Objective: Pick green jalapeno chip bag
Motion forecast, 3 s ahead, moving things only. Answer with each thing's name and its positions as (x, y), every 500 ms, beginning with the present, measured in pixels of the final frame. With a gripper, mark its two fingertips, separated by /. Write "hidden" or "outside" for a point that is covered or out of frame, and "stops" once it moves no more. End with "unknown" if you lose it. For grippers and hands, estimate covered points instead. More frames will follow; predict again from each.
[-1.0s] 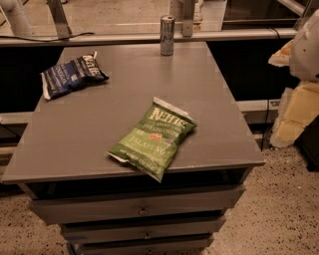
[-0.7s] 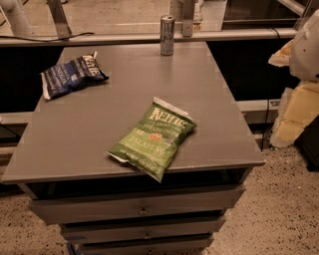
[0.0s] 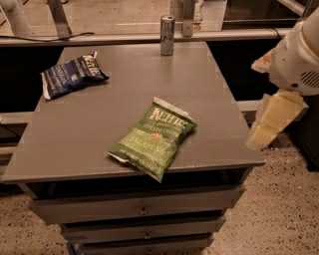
green jalapeno chip bag: (154, 139) (154, 139) (153, 139) (153, 139) (150, 142) (154, 134) (162, 128)
robot gripper: (251, 146)/(252, 67) (214, 151)/(223, 81) (189, 153)/(202, 93) (169, 155)/(186, 105) (160, 146)/(169, 122) (165, 135)/(169, 128) (174, 125)/(176, 122)

